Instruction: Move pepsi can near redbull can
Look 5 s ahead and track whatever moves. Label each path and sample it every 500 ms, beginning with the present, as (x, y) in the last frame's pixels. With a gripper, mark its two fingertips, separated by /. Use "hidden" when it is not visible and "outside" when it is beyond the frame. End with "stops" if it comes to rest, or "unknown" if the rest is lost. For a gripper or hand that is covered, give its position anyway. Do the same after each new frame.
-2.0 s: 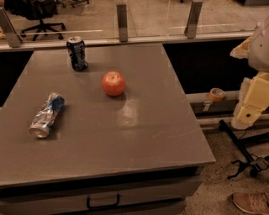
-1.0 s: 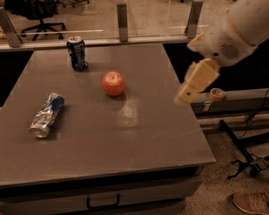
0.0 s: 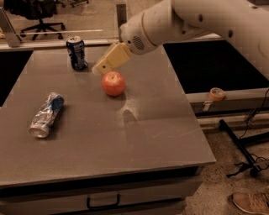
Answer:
blue Pepsi can: (77, 54) (77, 54) (77, 54) (77, 54) (77, 54) (77, 54) (77, 54) (80, 50) (84, 49) (81, 50) (76, 52)
robot gripper: (95, 72)/(119, 41) (91, 73)/(117, 42) (85, 72)/(112, 43) (80, 72)/(107, 44) (76, 70)/(101, 45) (72, 67)/(94, 46) (70, 64)/(86, 49) (75, 60)/(84, 51) (79, 59)/(88, 50) (76, 60)/(86, 51) (70, 62)/(81, 52)

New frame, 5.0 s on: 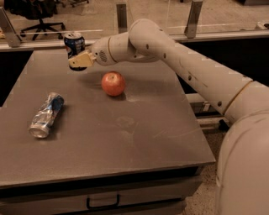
blue Pepsi can: (76, 52) (78, 50) (83, 55) (85, 63) (82, 70) (77, 79) (74, 89) (77, 93) (75, 96) (73, 99) (73, 99)
robot gripper: (70, 62)/(81, 52) (71, 62)/(82, 51) (74, 68)/(86, 56) (76, 76)/(88, 63) (73, 84)/(85, 70) (68, 93)/(81, 78) (66, 103)/(78, 88) (68, 107)/(80, 91) (65, 112)/(81, 88) (62, 115)/(84, 80) (61, 111)/(89, 68)

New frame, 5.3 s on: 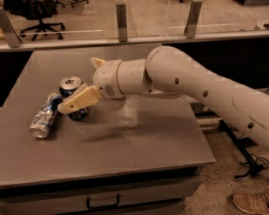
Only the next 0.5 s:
robot gripper: (60, 109)/(92, 60) (60, 98)/(98, 43)

